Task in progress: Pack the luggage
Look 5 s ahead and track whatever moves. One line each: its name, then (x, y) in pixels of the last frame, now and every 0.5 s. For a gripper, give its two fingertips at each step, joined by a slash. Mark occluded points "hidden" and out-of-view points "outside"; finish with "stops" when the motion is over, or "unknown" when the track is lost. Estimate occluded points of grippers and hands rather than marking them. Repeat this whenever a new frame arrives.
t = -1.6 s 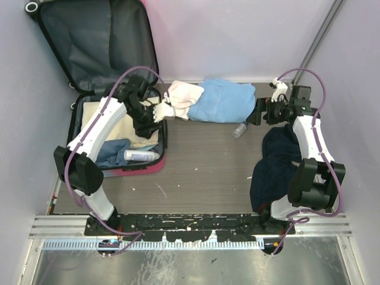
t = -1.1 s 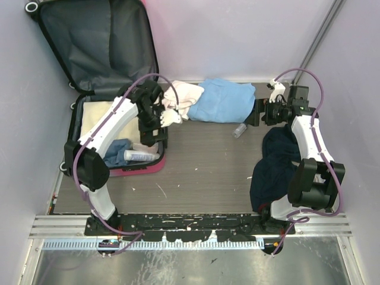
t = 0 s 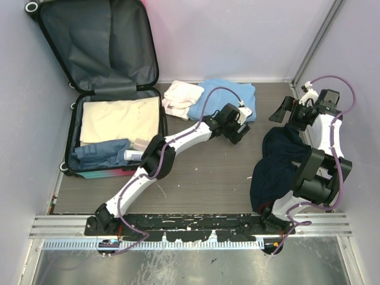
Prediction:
small clear bottle: (240, 129) (229, 129) (214, 127) (169, 135) (125, 149) (115, 153) (112, 156) (110, 158) hidden (110, 158) (110, 158)
light blue folded garment: (223, 102) (223, 102) (223, 102) (223, 102) (223, 102) (225, 109) (228, 118) (230, 126) (230, 126) (230, 126) (227, 128)
robot's left gripper: (230, 128)/(241, 139) (236, 132)/(240, 136) (206, 129)/(209, 133) (140, 125)/(143, 130) (112, 147)/(112, 152) (106, 135)/(110, 152) (116, 110)/(126, 127) (166, 124)/(178, 135) (187, 127)/(205, 129) (190, 128)/(207, 129) (208, 128)/(215, 128)
robot's right gripper: (270, 119)/(285, 124) (272, 117)/(289, 122) (263, 120)/(279, 123) (235, 117)/(249, 116) (225, 115)/(237, 113) (212, 109)/(224, 105) (216, 121)/(226, 117) (224, 144)/(235, 137) (249, 120)/(266, 119) (247, 125)/(263, 125) (242, 128)/(249, 129)

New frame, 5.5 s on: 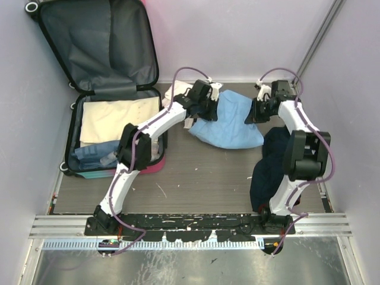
light blue folded garment: (227, 122) (202, 92) (135, 101) (125, 120) (120, 129) stops
small off-white garment: (183, 99) hidden (183, 99) (183, 99) (183, 99) (183, 99) (182, 100) (203, 96) (182, 86) (110, 109) (126, 132)
robot's left gripper: (215, 118)/(216, 118) (186, 86)/(186, 86) (116, 101)/(117, 101) (97, 129)/(103, 129) (81, 110)/(100, 111) (91, 99)/(111, 104) (90, 100)/(111, 104) (92, 98)/(113, 102) (86, 98)/(109, 99) (56, 98)/(81, 93) (77, 109)/(98, 110)
robot's right gripper: (245, 123)/(246, 123) (225, 99)/(226, 98) (157, 101)/(157, 101) (137, 128)/(144, 124) (163, 99)/(176, 94) (191, 90)/(204, 96) (187, 101)/(194, 108) (204, 96)/(204, 97) (198, 67)/(199, 67) (113, 93)/(114, 93) (139, 132)/(142, 132)

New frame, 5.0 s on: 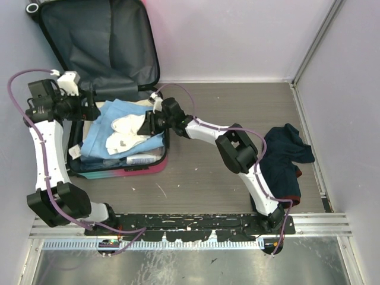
pink and teal suitcase: (109, 93) (115, 92) (115, 92) (115, 92) (115, 92) (115, 92) (116, 96) (118, 110) (120, 124) stops
small clear bottle: (112, 161) (125, 162) (125, 162) (125, 162) (125, 162) (125, 162) (125, 162) hidden hidden hidden hidden
light blue folded garment: (122, 130) (135, 131) (135, 131) (135, 131) (135, 131) (135, 131) (135, 131) hidden hidden hidden hidden
small off-white garment: (128, 134) (141, 131) (141, 131) (141, 131) (141, 131) (141, 131) (141, 131) hidden hidden hidden hidden
robot's left gripper: (79, 111)/(100, 112) (91, 119)/(111, 122) (85, 93)/(105, 91) (117, 45)/(136, 46) (148, 35)/(164, 37) (158, 38)/(158, 38) (165, 60)/(171, 64) (169, 122)/(175, 138) (180, 173)/(176, 190) (140, 121)/(152, 129) (54, 122)/(72, 112)
robot's right gripper: (139, 133)/(143, 132) (150, 118)/(160, 116) (171, 100)/(182, 99) (189, 98)/(200, 98) (202, 96)/(214, 97) (205, 95)/(217, 95) (207, 87)/(220, 88) (210, 90)/(222, 91) (210, 106)/(222, 108) (197, 118)/(206, 119) (176, 128)/(183, 128)

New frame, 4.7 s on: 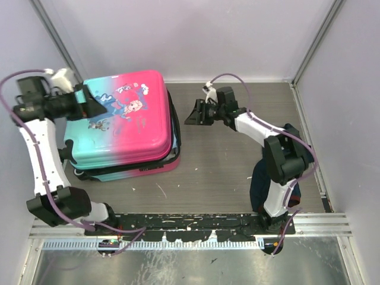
pink and teal suitcase: (120, 125) (120, 125) (122, 124) (147, 119) (174, 114) (180, 115) (185, 115) (189, 117) (192, 116) stops
robot's left gripper: (91, 112)/(108, 109) (53, 134)/(71, 123) (67, 134)/(83, 124) (100, 123)/(117, 118) (131, 117)/(146, 117) (132, 120)/(146, 120) (138, 127)/(150, 127) (146, 136)/(158, 140) (160, 152)/(169, 161) (155, 116)/(164, 123) (111, 79)/(125, 74)
robot's right gripper: (186, 123)/(193, 123) (172, 124)/(178, 125) (175, 125)/(176, 125) (198, 116)/(199, 116) (223, 116)/(231, 120) (227, 109)/(240, 115) (222, 107)/(231, 114) (254, 123)/(261, 130) (236, 151)/(240, 154) (240, 140)/(243, 142) (242, 146)/(242, 146)

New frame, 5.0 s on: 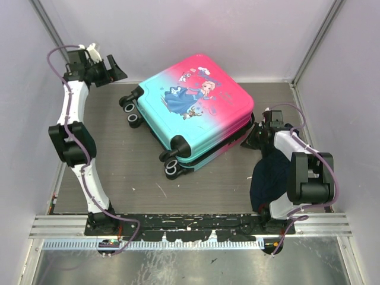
pink and teal suitcase: (193, 115) (188, 113) (184, 114) (190, 111) (192, 111) (194, 110) (197, 109) (199, 107) (199, 107) (205, 109) (214, 115)
robot's left gripper: (113, 80)/(127, 75) (118, 96)/(132, 96) (121, 123)/(136, 127) (135, 126)/(149, 129) (140, 129)/(153, 132) (141, 131)/(154, 134) (162, 147)/(169, 157) (123, 107)/(136, 106) (126, 89)/(136, 84) (143, 101)/(152, 101) (134, 126)/(143, 124)
robot's right gripper: (242, 145)/(242, 145) (235, 135)/(236, 135) (222, 105)/(225, 106) (232, 94)/(242, 95) (248, 97)/(264, 99) (236, 128)/(252, 124) (249, 116)/(259, 110) (254, 106)/(265, 100) (275, 114)/(285, 115) (268, 137)/(273, 138) (261, 127)/(266, 128)

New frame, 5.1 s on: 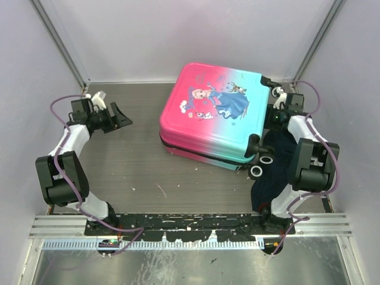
pink and teal suitcase: (217, 116) (178, 106) (176, 106) (189, 108) (189, 108) (188, 108) (185, 107) stops
robot's left gripper: (122, 126)/(132, 122) (112, 130)/(124, 125) (114, 123)/(127, 119) (125, 133)/(138, 130) (126, 119)/(138, 116) (132, 120)/(138, 118) (117, 124)/(131, 119) (109, 108)/(125, 104) (114, 114)/(128, 109) (120, 112)/(134, 108) (121, 109)/(134, 104)
robot's right gripper: (257, 125)/(262, 126) (220, 106)/(226, 106) (257, 109)/(264, 110) (263, 125)/(271, 123) (250, 142)/(256, 139) (230, 148)/(236, 144) (226, 131)/(235, 125) (218, 83)/(232, 85) (220, 63)/(225, 78) (210, 60)/(213, 74) (208, 47)/(210, 60)

